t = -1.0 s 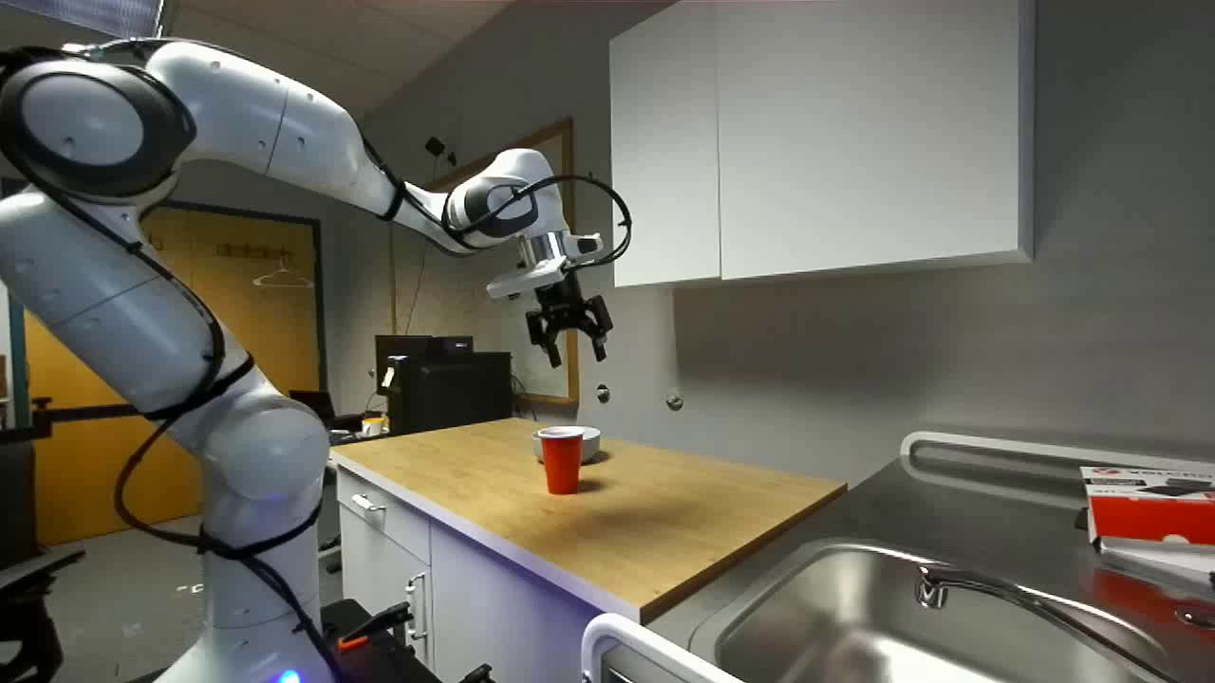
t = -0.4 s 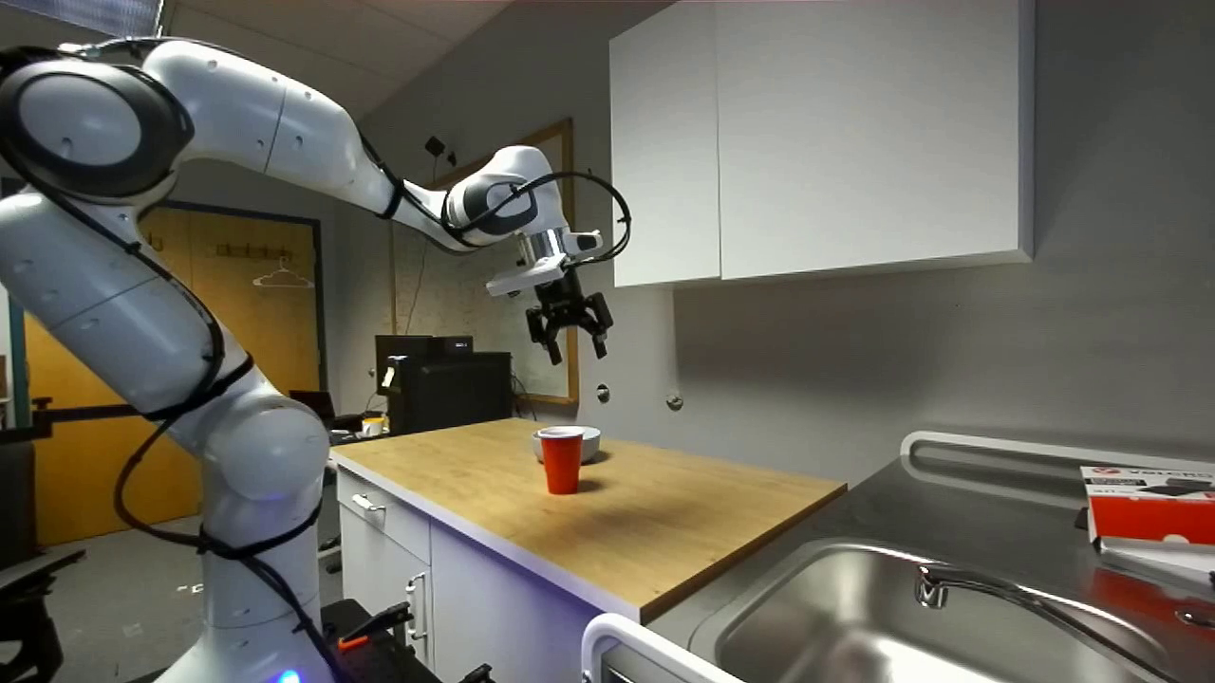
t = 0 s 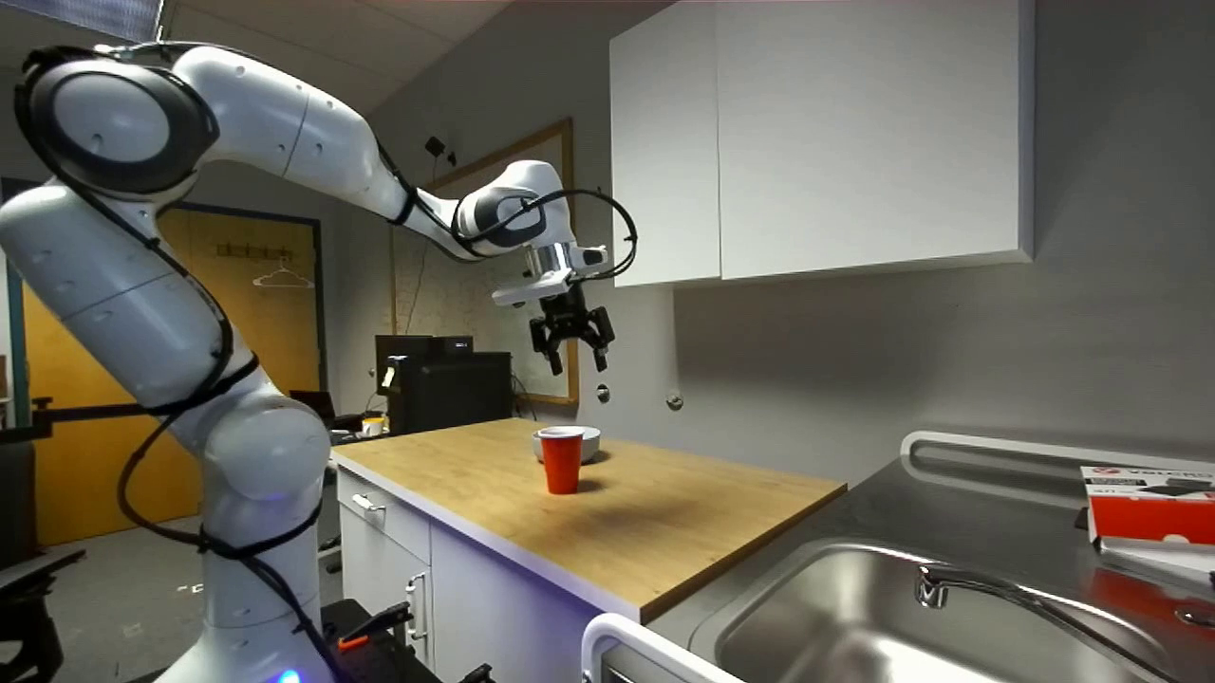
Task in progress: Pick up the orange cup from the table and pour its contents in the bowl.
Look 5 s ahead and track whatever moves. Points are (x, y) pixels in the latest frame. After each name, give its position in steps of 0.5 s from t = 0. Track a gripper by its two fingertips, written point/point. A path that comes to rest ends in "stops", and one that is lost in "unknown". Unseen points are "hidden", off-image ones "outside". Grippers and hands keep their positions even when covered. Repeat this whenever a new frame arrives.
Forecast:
orange plastic cup: (562, 461) (562, 461) (562, 461) (562, 461) (564, 461) (571, 458) (571, 438) (578, 424) (585, 425) (587, 423) (585, 414)
gripper: (603, 368)/(561, 373) (598, 403)/(561, 399) (600, 431)/(569, 422) (594, 454)/(567, 441) (586, 456)/(575, 451) (583, 451)/(582, 450) (583, 431)/(582, 430) (585, 408)/(584, 408) (597, 411)/(596, 411) (595, 408)/(594, 409) (587, 395)/(586, 396)

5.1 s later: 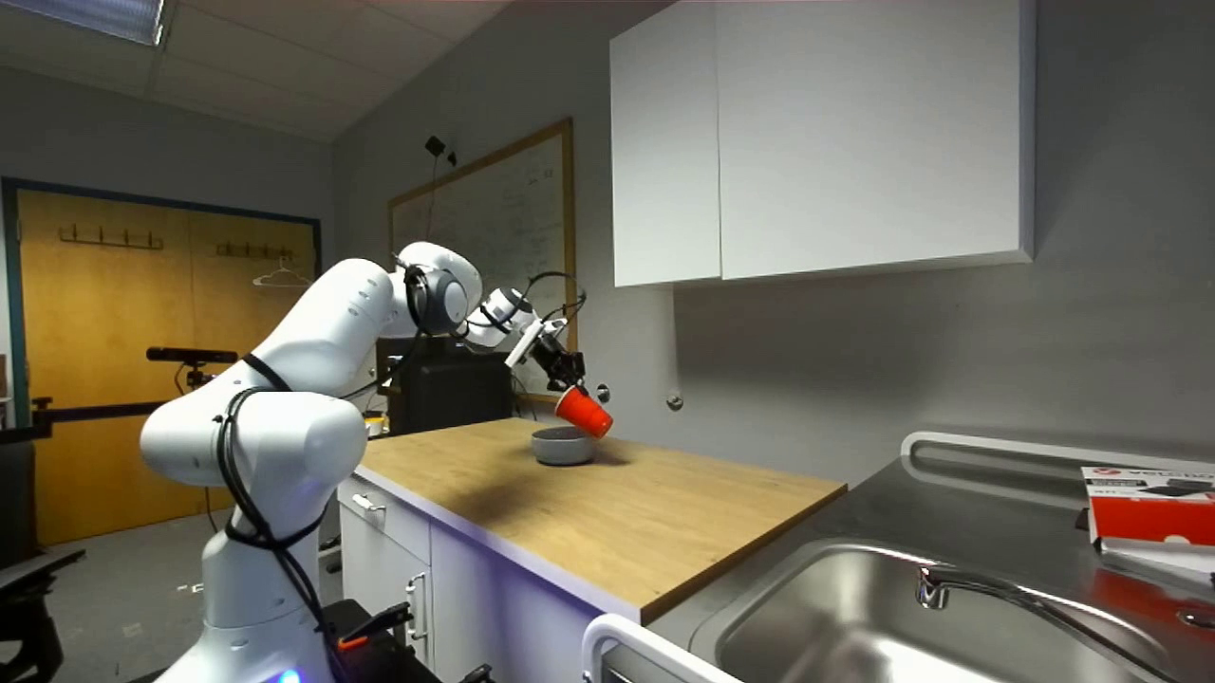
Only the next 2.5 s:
orange plastic cup: (585, 412) (589, 396) (596, 383) (586, 376) (576, 369) (570, 364)
gripper: (586, 393)/(585, 394) (583, 376)/(583, 377) (586, 366)/(586, 367) (574, 364)/(574, 366) (550, 360)/(550, 361) (555, 347)/(556, 349)

